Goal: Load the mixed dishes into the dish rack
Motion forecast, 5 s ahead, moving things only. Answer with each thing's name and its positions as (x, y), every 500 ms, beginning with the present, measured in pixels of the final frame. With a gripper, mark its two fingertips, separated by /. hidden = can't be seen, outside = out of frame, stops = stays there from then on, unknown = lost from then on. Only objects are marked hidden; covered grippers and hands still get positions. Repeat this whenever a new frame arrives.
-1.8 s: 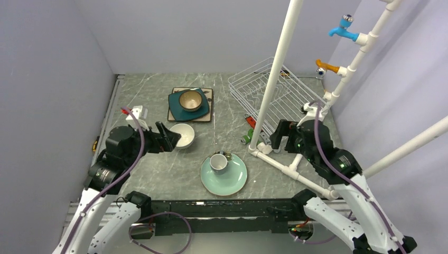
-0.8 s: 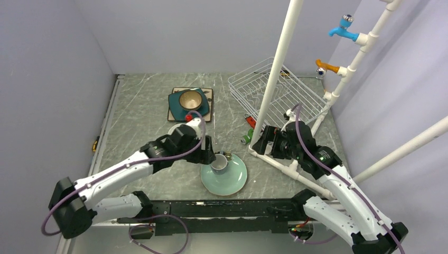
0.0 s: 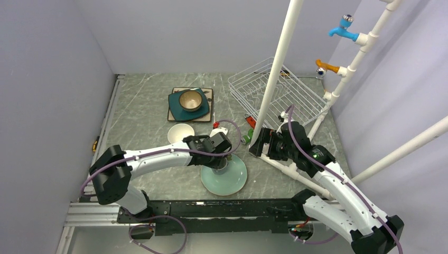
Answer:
grey-blue patterned mug: (219, 163) (219, 162) (217, 154) (213, 150) (207, 149) (207, 148) (206, 147) (207, 146) (214, 145) (242, 145) hidden
robot's left gripper: (208, 161)/(215, 163) (213, 161)/(213, 161) (209, 147)/(209, 147) (208, 147)/(208, 147) (207, 145)/(206, 145) (205, 144)/(205, 144) (207, 142)/(207, 142) (208, 141)/(208, 142) (210, 142)/(211, 144) (184, 141)/(197, 140) (172, 123)/(193, 128)
robot's right gripper: (250, 149)/(269, 153) (249, 152)/(267, 155) (239, 157)/(250, 154) (227, 163)/(227, 151) (216, 155)/(218, 148) (208, 149)/(210, 143) (207, 147)/(209, 142) (208, 145)/(210, 141) (213, 143)/(218, 140) (240, 144)/(252, 143) (272, 143)/(288, 145)

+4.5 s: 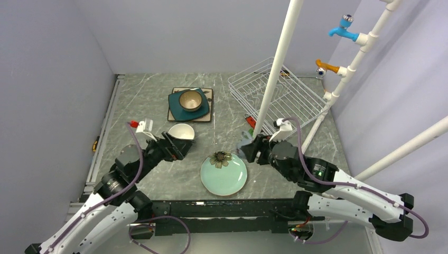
grey-blue patterned mug: (246, 147) hidden hidden (292, 114) (286, 97) (282, 86) (289, 96) (293, 100) (292, 100) stops
robot's left gripper: (181, 140)/(195, 140) (173, 120)/(193, 125) (168, 94)/(191, 103) (166, 100)/(190, 110) (163, 100)/(187, 109) (163, 100)/(187, 107) (166, 100)/(189, 108) (167, 101)/(190, 109) stops
robot's right gripper: (243, 146)/(256, 145) (274, 141)/(290, 144) (294, 123)/(309, 128) (289, 103)/(302, 109) (278, 84)/(287, 92) (279, 79)/(288, 88) (289, 90)/(301, 93) (289, 102)/(301, 103) (287, 98)/(298, 99) (284, 94)/(300, 96) (286, 90)/(304, 94)

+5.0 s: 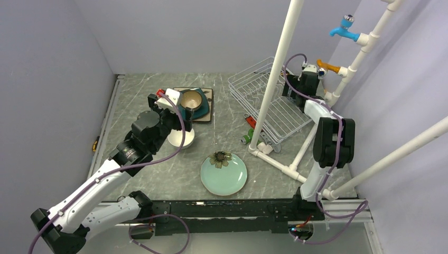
robot's left gripper: (170, 101)/(193, 110) (171, 102)/(194, 111) (172, 102)/(194, 111) (172, 103)/(195, 111) (173, 103)/(195, 111) (175, 104)/(197, 113) (176, 104)/(197, 114) (179, 105)/(200, 115) (180, 106)/(201, 116) (184, 107)/(204, 118) (185, 108)/(206, 119)
robot's right gripper: (286, 90)/(304, 93) (289, 91)/(306, 97) (289, 92)/(303, 101) (288, 91)/(299, 96) (283, 94)/(295, 96) (280, 97)/(298, 100) (285, 100)/(304, 107) (266, 137)/(285, 145) (246, 170)/(260, 173) (240, 171)/(248, 174) (240, 173)/(244, 175)

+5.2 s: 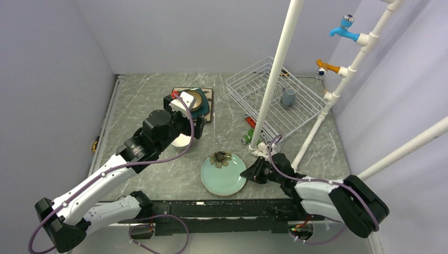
mint green flower plate: (223, 173) (221, 173) (218, 166) (217, 158) (218, 153) (220, 151) (222, 153) (224, 160) (225, 166) (235, 169) (257, 161)
robot's left gripper: (185, 108)/(206, 119) (186, 108)/(206, 120) (185, 108)/(206, 119) (198, 109)/(216, 119) (211, 121)/(222, 128) (220, 133)/(221, 133) (222, 131)/(222, 132) (226, 142)/(226, 142) (227, 144)/(227, 145) (217, 126)/(226, 141) (192, 111)/(210, 122)
robot's right gripper: (241, 174)/(243, 175) (239, 174)/(239, 174) (237, 167)/(237, 167) (237, 156)/(237, 156) (239, 153)/(240, 153) (241, 152)/(241, 152) (239, 151)/(243, 150) (231, 160)/(233, 156) (233, 160)/(234, 159) (242, 160)/(244, 158) (267, 163)/(270, 163)

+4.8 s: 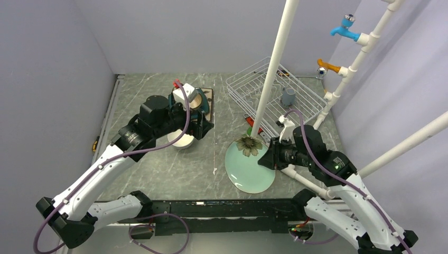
mint green flower plate: (250, 165) (273, 152) (290, 124) (294, 87) (291, 70) (282, 71) (280, 71) (274, 74) (270, 79) (268, 81) (267, 83)
robot's left gripper: (196, 112)/(213, 124) (192, 111)/(210, 121) (191, 111)/(210, 121) (184, 110)/(203, 119) (180, 106)/(200, 114) (181, 106)/(200, 112) stops
robot's right gripper: (259, 161)/(261, 160) (286, 161)/(289, 162) (301, 125)/(305, 126) (298, 95)/(302, 95) (298, 72)/(302, 72) (288, 73)/(291, 72) (287, 70)/(290, 70) (281, 72)/(284, 71) (277, 78)/(279, 77) (273, 80)/(275, 79) (270, 83)/(273, 81)

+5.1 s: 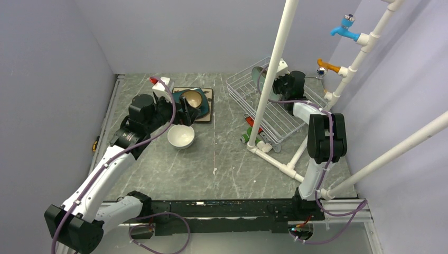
white bowl: (181, 136) (181, 136) (181, 136) (181, 136) (181, 136) (181, 136) (181, 136) (181, 136) (185, 130) (190, 123) (204, 128)
robot's left gripper: (182, 105)/(199, 110) (182, 105)/(199, 109) (182, 105)/(199, 109) (182, 105)/(199, 109) (176, 108)/(195, 110) (162, 108)/(182, 106) (161, 125)/(178, 125) (166, 133)/(180, 134) (175, 134)/(178, 135) (179, 124)/(179, 124) (202, 119)/(202, 119)
robot's right gripper: (270, 82)/(274, 79) (271, 79)/(281, 75) (275, 77)/(291, 74) (278, 104)/(296, 112) (261, 146)/(278, 153) (240, 177)/(257, 176) (224, 180)/(242, 177) (225, 177)/(243, 174) (224, 178)/(242, 175) (224, 176)/(243, 173) (215, 166)/(229, 159)

